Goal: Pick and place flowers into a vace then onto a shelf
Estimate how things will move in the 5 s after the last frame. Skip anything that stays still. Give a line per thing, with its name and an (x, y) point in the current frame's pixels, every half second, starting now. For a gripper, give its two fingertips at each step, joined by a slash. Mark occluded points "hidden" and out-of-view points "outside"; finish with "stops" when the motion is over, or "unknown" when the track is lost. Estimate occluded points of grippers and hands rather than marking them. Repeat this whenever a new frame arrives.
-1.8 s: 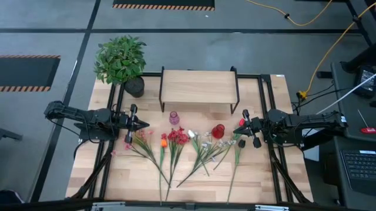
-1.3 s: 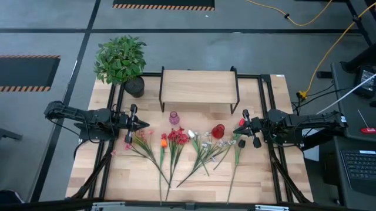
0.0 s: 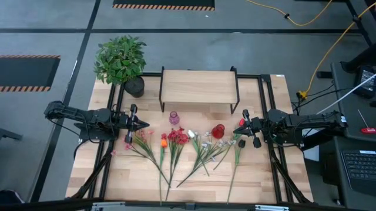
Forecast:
robot's left gripper: (150, 125)/(150, 125) (150, 125)/(150, 125) (150, 125)/(150, 125) (150, 125)/(150, 125) (150, 125)/(150, 125) (150, 123)/(150, 123) (150, 122)/(150, 122) (154, 122)/(154, 122) (159, 127)/(159, 127) (163, 139)/(163, 139) (163, 138)/(163, 138)
robot's right gripper: (233, 132)/(233, 132) (233, 132)/(233, 132) (233, 132)/(233, 132) (233, 132)/(233, 132) (233, 132)/(233, 132) (232, 127)/(232, 127) (233, 123)/(233, 123) (228, 121)/(228, 121) (226, 130)/(226, 130) (225, 147)/(225, 147) (217, 157)/(217, 157)

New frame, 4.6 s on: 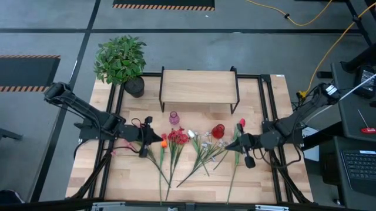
robot's right gripper: (225, 149)/(225, 149) (216, 158)/(216, 158) (208, 167)/(208, 167) (203, 169)/(203, 169) (200, 166)/(200, 164) (198, 170)/(195, 164) (198, 171)/(196, 164) (197, 171)/(194, 165) (197, 169)/(195, 162) (198, 167)/(196, 162) (197, 164)/(197, 164)

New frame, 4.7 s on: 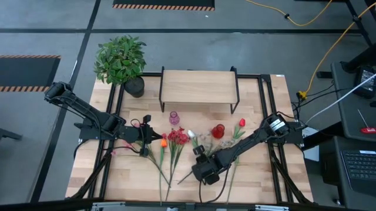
white flower bunch: (207, 155) (210, 155) (212, 149) (215, 142) (217, 135) (217, 128) stops
robot's left gripper: (163, 137)/(163, 137) (163, 137)/(163, 137) (163, 137)/(163, 137) (163, 137)/(163, 138) (166, 135)/(166, 137) (169, 132)/(168, 141) (182, 133)/(182, 142) (190, 135)/(190, 143) (191, 132)/(191, 140) (189, 136)/(189, 140) (187, 138)/(187, 138)
robot's right gripper: (198, 165)/(197, 162) (198, 163)/(198, 163) (199, 158)/(199, 158) (197, 151)/(197, 151) (200, 141)/(200, 141) (199, 136)/(199, 136) (197, 133)/(197, 133) stops

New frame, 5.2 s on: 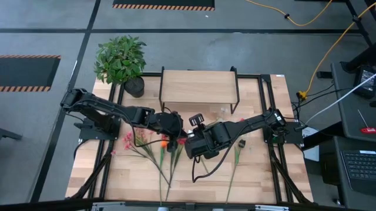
white flower bunch: (219, 126) (221, 120) (218, 109) (214, 102) (217, 103) (223, 109) (230, 114) (239, 131) (235, 135) (223, 131) (211, 126)
robot's left gripper: (188, 135)/(188, 135) (188, 129)/(188, 130) (186, 122)/(186, 122) (180, 113)/(180, 113) (180, 109)/(180, 110) (185, 109)/(185, 110) (198, 118)/(197, 118) (205, 128)/(205, 129) (200, 132)/(200, 133) (184, 129)/(184, 129) (185, 130)/(184, 130)
robot's right gripper: (197, 135)/(196, 133) (197, 138)/(194, 132) (201, 132)/(200, 127) (205, 142)/(205, 142) (205, 151)/(205, 151) (208, 149)/(208, 149) (213, 142)/(213, 142) (215, 142)/(215, 142) (217, 148)/(217, 148) (216, 143)/(216, 143) (209, 139)/(209, 135)

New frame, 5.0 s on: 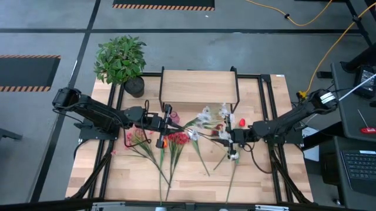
white flower bunch: (211, 126) (212, 126) (214, 129) (213, 130) (212, 131) (210, 134) (219, 128) (229, 122) (233, 120) (235, 119) (231, 118)
robot's left gripper: (185, 130)/(184, 130) (185, 130)/(185, 131) (185, 131)/(185, 131) (185, 130)/(185, 131) (182, 128)/(182, 130) (168, 124)/(168, 126) (161, 124)/(161, 124) (157, 122)/(157, 122) stops
robot's right gripper: (209, 139)/(209, 135) (196, 134)/(196, 128) (184, 131)/(185, 125) (182, 133)/(183, 127) (182, 131)/(182, 130) (186, 130)/(186, 129) (201, 125)/(201, 125) (215, 121)/(215, 121) (221, 121)/(221, 121) stops

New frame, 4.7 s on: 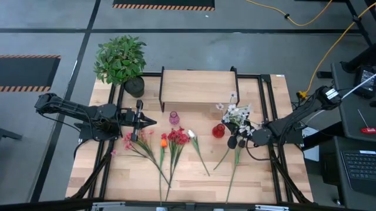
white flower bunch: (235, 118) (229, 118) (224, 121) (221, 124) (220, 126) (224, 130) (220, 131) (213, 128) (211, 130) stops
robot's right gripper: (222, 121)/(222, 120) (219, 121)/(219, 121) (218, 124)/(220, 121) (218, 125)/(221, 119) (219, 125)/(222, 119) (223, 127)/(225, 121) (226, 130)/(228, 123) (229, 129)/(231, 122) (231, 131)/(233, 126) (235, 139)/(235, 139) (236, 142)/(236, 142)

